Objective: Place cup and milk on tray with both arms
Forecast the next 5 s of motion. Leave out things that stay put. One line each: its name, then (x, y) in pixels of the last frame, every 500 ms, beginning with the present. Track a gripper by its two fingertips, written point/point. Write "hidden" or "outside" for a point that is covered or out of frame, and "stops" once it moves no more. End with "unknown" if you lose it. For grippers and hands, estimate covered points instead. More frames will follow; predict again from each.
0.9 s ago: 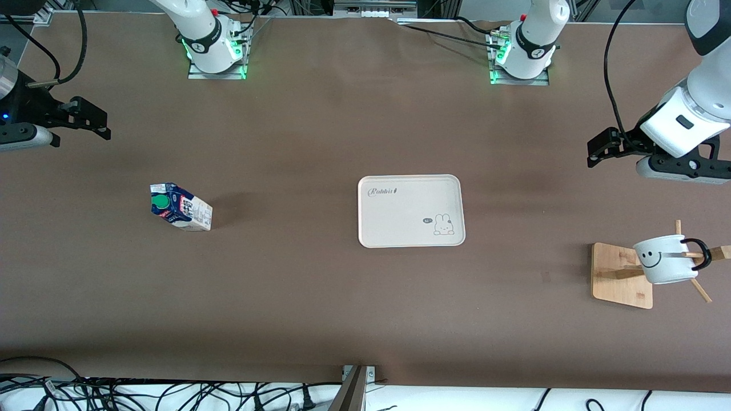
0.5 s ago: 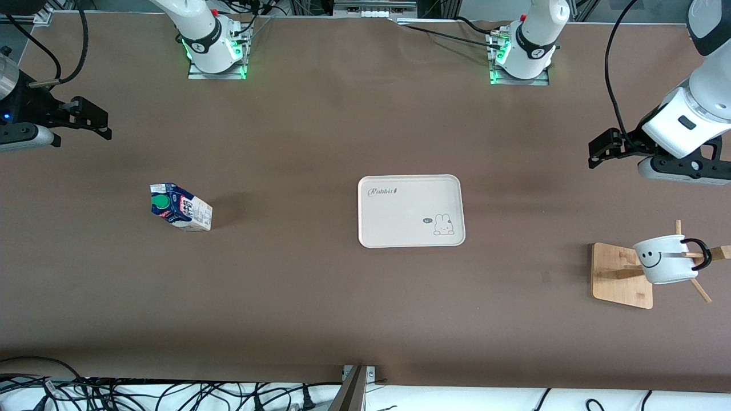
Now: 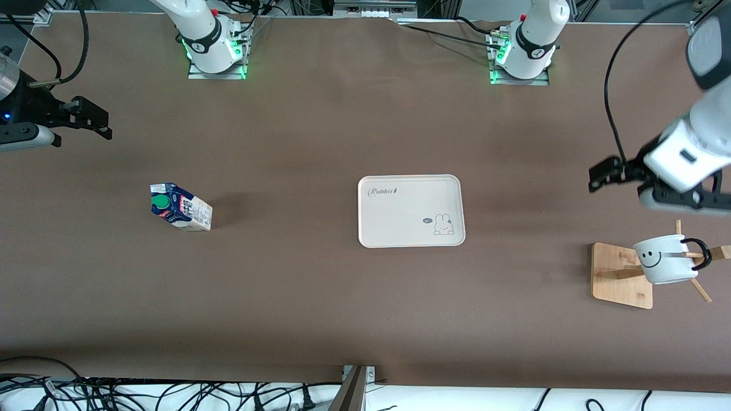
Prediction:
blue and white milk carton: (182, 207) (182, 207) (182, 207) (182, 207) (181, 207) (183, 207) (239, 194) (338, 176) (373, 185) (376, 192) (378, 196)
white smiley cup: (668, 259) (668, 259) (668, 259) (668, 259) (669, 262) (671, 270) (662, 262) (638, 238) (596, 181) (558, 158) (523, 158)
robot's left gripper: (590, 189)/(635, 194) (608, 231)/(649, 226) (631, 230)/(665, 218) (643, 240)/(662, 224) (646, 267)/(657, 252) (649, 268)/(653, 263) (637, 261)/(638, 259) (611, 237)/(613, 235) (574, 163)/(577, 162) (530, 131)/(534, 131) (508, 150)/(512, 150)
robot's right gripper: (62, 143)/(109, 136) (80, 158)/(124, 152) (122, 198)/(160, 195) (137, 202)/(172, 199) (147, 204)/(179, 202) (161, 206)/(175, 205) (228, 190)/(238, 189) (340, 165)/(351, 166) (368, 176)/(380, 176) (370, 186)/(382, 185) (371, 195)/(384, 194)

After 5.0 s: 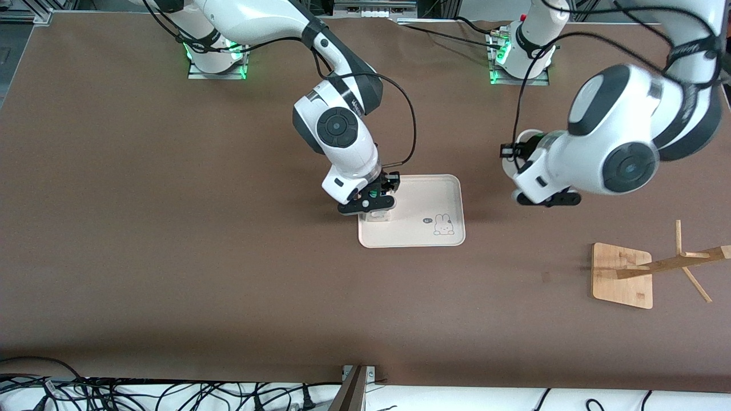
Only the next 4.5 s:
white smiley cup: (527, 155) (477, 189) (457, 195) (451, 199) stops
robot's left gripper: (511, 147)/(514, 147) (461, 184)/(464, 184) (437, 193)/(439, 193) (430, 194)/(433, 194) (424, 199)/(447, 196) (452, 204)/(484, 200) (532, 199)/(575, 203) (584, 179)/(632, 184) (596, 151)/(643, 153) (591, 151)/(636, 153)
robot's right gripper: (371, 195)/(383, 193) (364, 196)/(390, 193) (337, 187)/(373, 186) (228, 197)/(269, 196) (152, 174)/(193, 172) (103, 146)/(146, 142) (90, 139)/(135, 135) (84, 144)/(130, 140) stops

